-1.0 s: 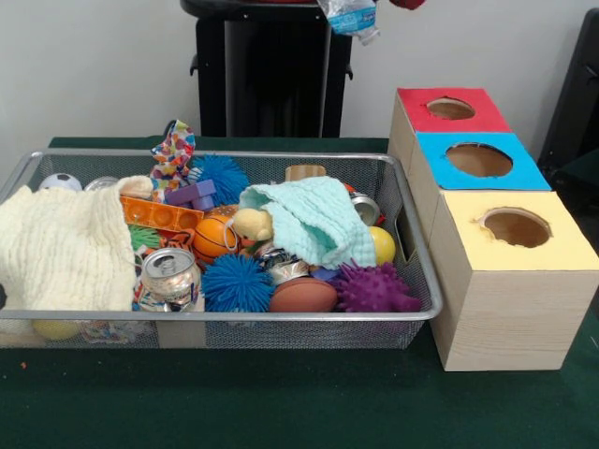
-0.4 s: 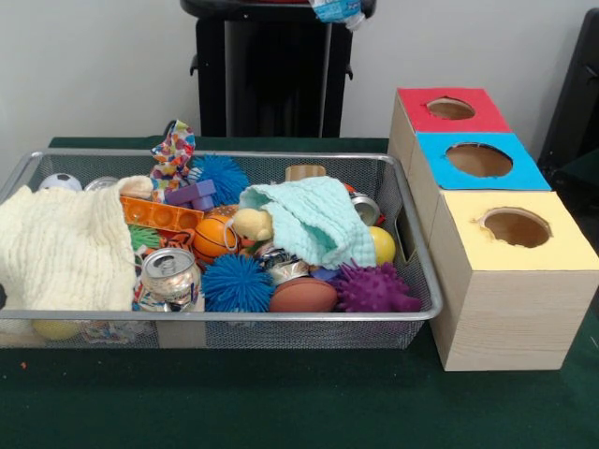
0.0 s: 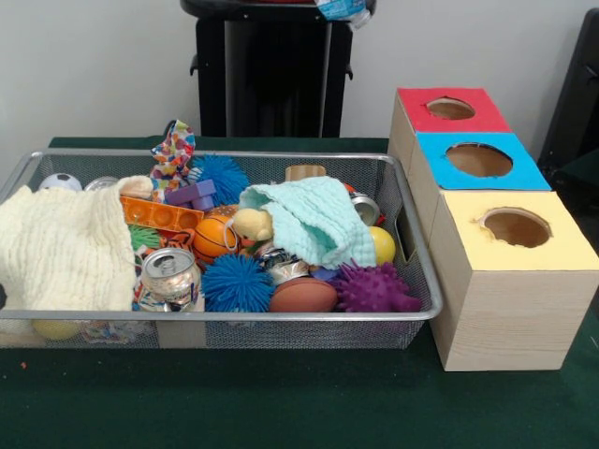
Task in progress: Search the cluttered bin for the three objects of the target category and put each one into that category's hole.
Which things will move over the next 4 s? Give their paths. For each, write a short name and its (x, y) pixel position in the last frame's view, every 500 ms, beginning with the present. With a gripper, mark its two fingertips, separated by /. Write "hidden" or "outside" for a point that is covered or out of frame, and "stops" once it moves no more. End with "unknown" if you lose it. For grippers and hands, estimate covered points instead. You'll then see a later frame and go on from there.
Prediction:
crushed clear plastic bottle with blue label: (339, 1) (347, 2) (352, 7) (356, 17) (369, 25) (378, 36) (394, 52) (418, 69) (434, 71)
gripper: outside outside outside (371, 5)/(371, 5) (386, 13)/(386, 13) (396, 26)/(396, 26) (407, 40)/(407, 40) (431, 60)/(431, 60) (458, 61)/(458, 61)

